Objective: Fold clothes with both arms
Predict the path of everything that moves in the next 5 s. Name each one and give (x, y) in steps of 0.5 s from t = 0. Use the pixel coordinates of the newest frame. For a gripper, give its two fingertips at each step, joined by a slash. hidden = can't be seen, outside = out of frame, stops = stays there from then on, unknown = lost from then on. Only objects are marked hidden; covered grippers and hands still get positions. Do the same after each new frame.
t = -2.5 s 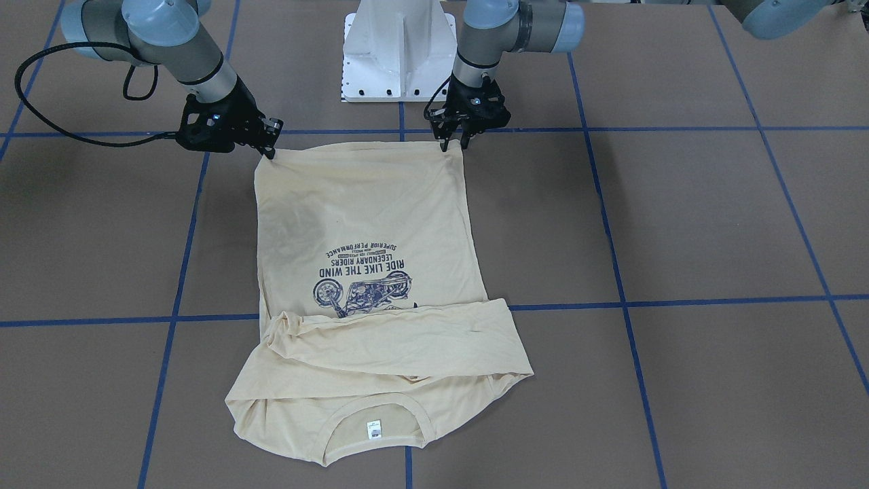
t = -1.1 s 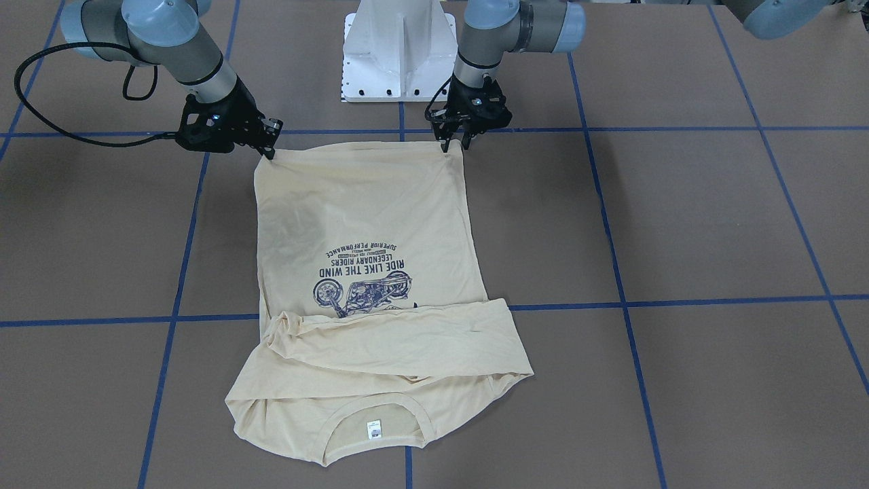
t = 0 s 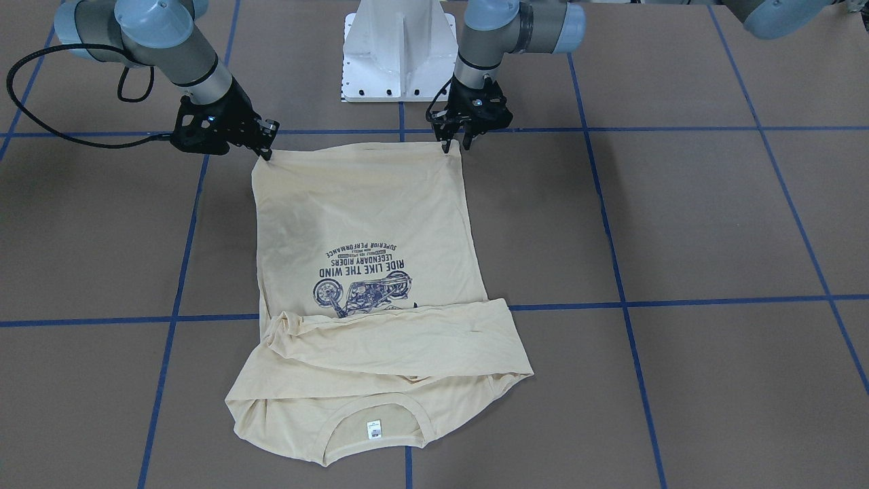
cream printed T-shirt: (372, 302) (372, 302) (372, 302) (372, 302) (372, 302) (374, 294) (377, 286) (379, 277) (379, 261) (377, 242) (376, 246)
robot's left gripper: (464, 148)/(444, 151) (461, 148)/(445, 150) (459, 148)/(444, 150) (458, 148)/(443, 150) (456, 148)/(445, 149) (450, 148)/(449, 148) (448, 136)/(447, 136) (469, 116)/(468, 116) (473, 92)/(472, 92) (472, 81)/(471, 81) (477, 97)/(477, 97)
robot's right gripper: (269, 158)/(268, 158) (269, 158)/(268, 158) (269, 158)/(268, 158) (268, 159)/(267, 159) (269, 159)/(267, 159) (268, 159)/(267, 159) (270, 157)/(268, 157) (265, 147)/(264, 146) (275, 106)/(274, 106) (280, 82)/(279, 82) (277, 118)/(276, 118)

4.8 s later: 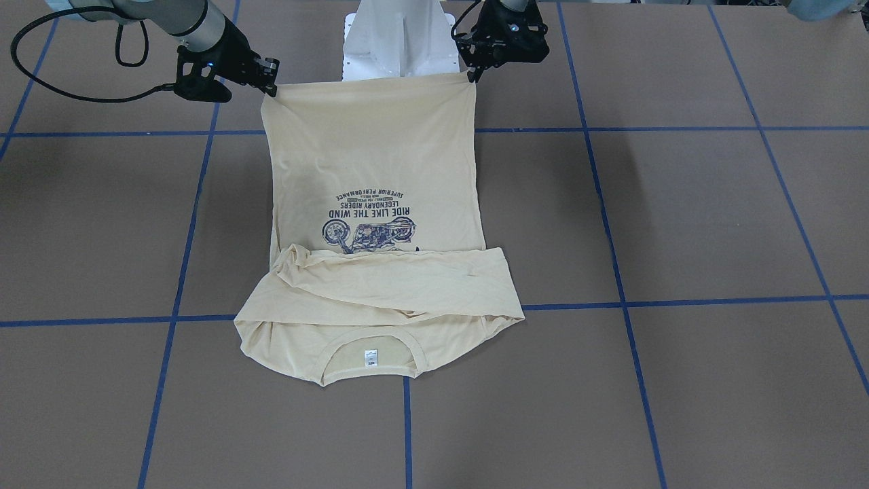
cream printed T-shirt: (376, 232) (377, 259) (378, 285) (378, 288) (378, 290) (379, 292) (378, 293) (377, 294) stops
robot's left gripper: (472, 81)/(471, 81) (487, 124)/(486, 124) (497, 189)/(496, 189) (509, 211)/(508, 211) (519, 237)/(518, 237) (513, 290)/(512, 290) (503, 317)/(502, 317) (477, 322)/(476, 322) (487, 332)/(486, 332) (507, 348)/(506, 348) (508, 349)/(507, 350)
robot's right gripper: (276, 95)/(274, 95) (275, 149)/(274, 149) (262, 214)/(261, 214) (253, 242)/(252, 242) (248, 263)/(247, 262) (255, 308)/(254, 308) (275, 332)/(274, 332) (282, 333)/(281, 333) (271, 343)/(270, 343) (264, 348)/(263, 348) (261, 352)/(260, 351)

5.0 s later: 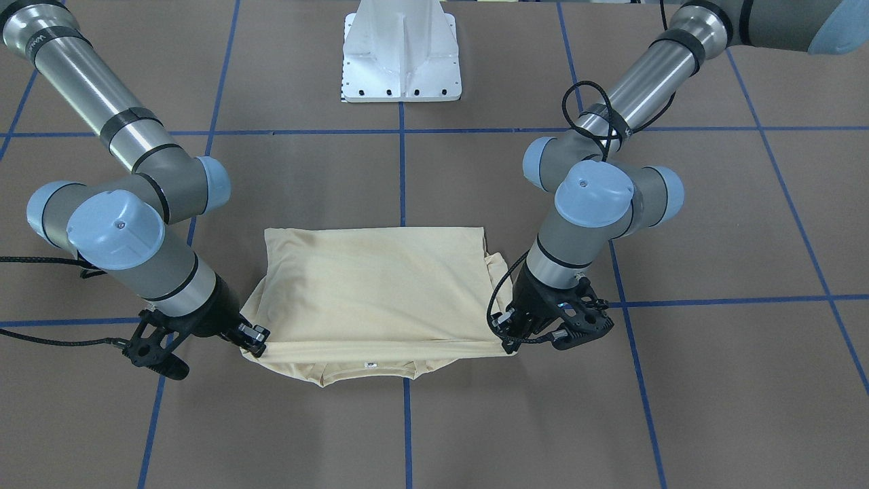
robot's left gripper: (508, 349)/(507, 350) (502, 349)/(501, 349) (503, 349)/(497, 351) (526, 344)/(484, 356) (521, 332)/(474, 341) (514, 306)/(465, 313) (513, 300)/(465, 307) (516, 300)/(468, 307) (520, 300)/(472, 307) stops
robot's right gripper: (261, 352)/(260, 352) (267, 353)/(266, 353) (276, 350)/(274, 349) (287, 359)/(256, 349) (286, 340)/(241, 329) (284, 275)/(242, 271) (294, 251)/(254, 245) (297, 245)/(258, 239) (300, 244)/(264, 239) (288, 244)/(281, 243) (289, 230)/(288, 230)

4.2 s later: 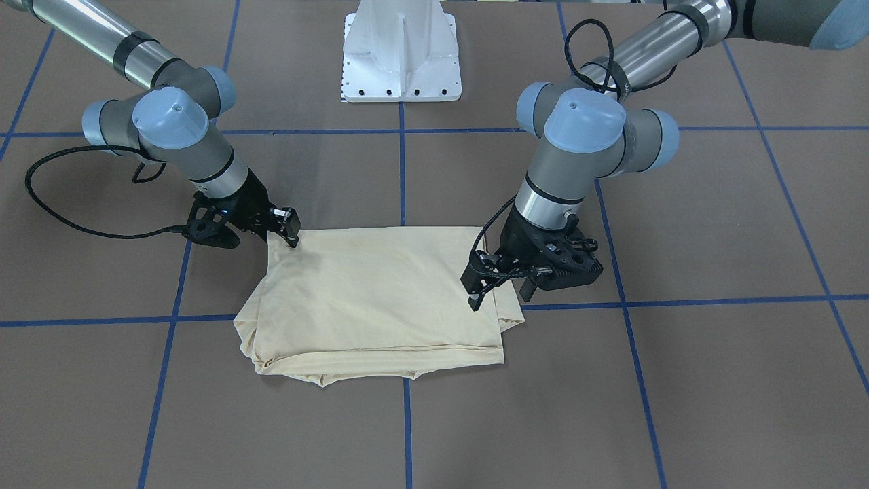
cream printed T-shirt: (379, 300) (381, 293) (383, 286) (387, 262) (394, 219) (399, 207) (403, 203) (408, 199) stops
robot's left gripper: (521, 300)/(474, 307) (522, 300)/(475, 308) (522, 300)/(475, 308) (524, 300)/(477, 308) (526, 299)/(479, 307) (522, 293)/(474, 300) (523, 290)/(476, 296) (519, 270)/(473, 274) (499, 236)/(456, 237) (501, 234)/(461, 234) (516, 239)/(476, 238)
robot's right gripper: (297, 245)/(270, 241) (284, 241)/(283, 241) (297, 219)/(296, 219) (338, 167)/(337, 167) (386, 112)/(385, 112) (415, 89)/(414, 89) (429, 93)/(405, 95) (415, 133)/(376, 134) (357, 203)/(319, 199) (340, 228)/(302, 221) (336, 233)/(297, 227)

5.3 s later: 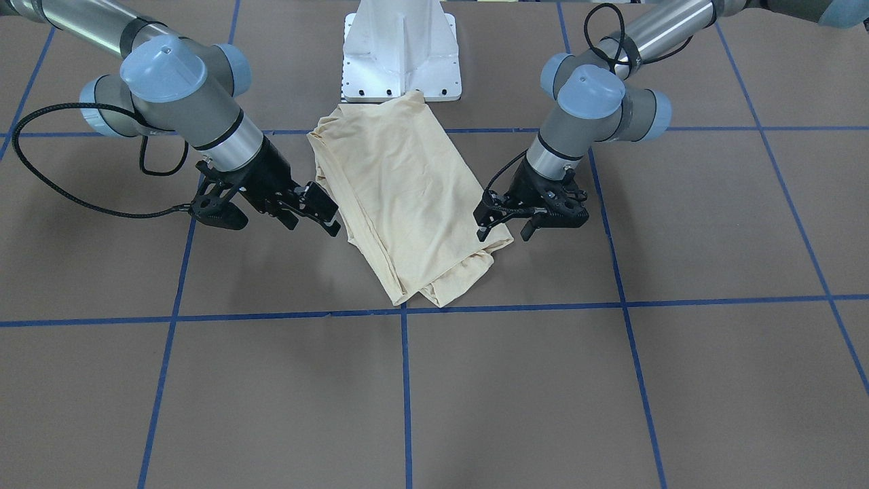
cream printed T-shirt: (409, 198) (409, 198) (409, 198) (409, 198) (409, 198) (409, 198) (408, 200) (407, 202) (408, 207) (415, 226) (417, 238)
robot's left gripper: (520, 239)/(480, 239) (522, 240)/(482, 240) (521, 244)/(488, 246) (516, 244)/(488, 245) (515, 244)/(488, 245) (510, 245)/(487, 245) (499, 246)/(496, 246) (497, 246)/(496, 246) (499, 274)/(498, 274) (487, 305)/(486, 305) (461, 329)/(460, 329)
robot's right gripper: (336, 233)/(297, 228) (336, 234)/(297, 228) (334, 235)/(296, 229) (332, 236)/(293, 230) (330, 238)/(292, 232) (329, 239)/(290, 232) (327, 239)/(289, 233) (325, 237)/(287, 231) (326, 230)/(287, 225) (328, 225)/(289, 220) (328, 218)/(289, 215)

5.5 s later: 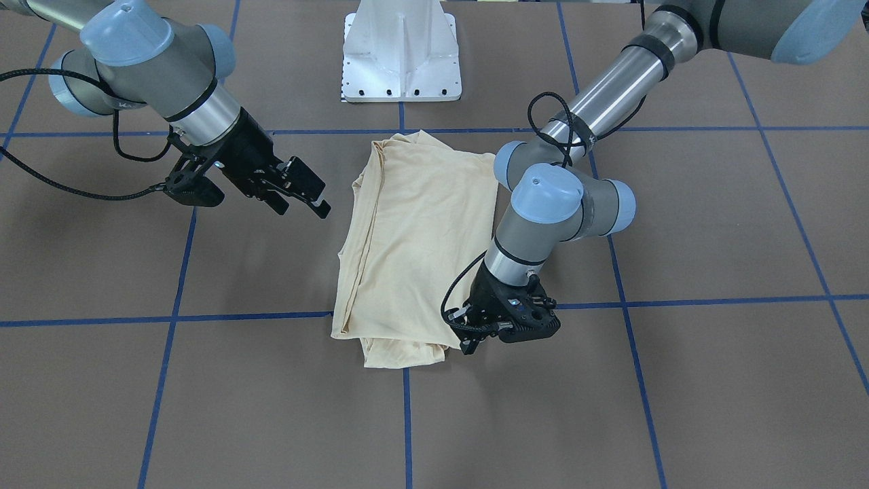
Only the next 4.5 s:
cream printed T-shirt: (418, 250) (432, 269) (445, 288) (452, 297) stops
robot's left gripper: (466, 350)/(465, 351) (486, 376)/(485, 376) (532, 400)/(530, 400) (584, 381)/(546, 389) (617, 346)/(572, 350) (618, 319)/(573, 320) (614, 312)/(569, 312) stops
robot's right gripper: (326, 215)/(288, 213) (326, 213)/(288, 211) (325, 214)/(286, 211) (334, 212)/(294, 210) (346, 225)/(301, 225) (380, 241)/(331, 247) (403, 227)/(357, 236) (398, 219)/(353, 227) (403, 213)/(359, 221) (399, 211)/(355, 218)

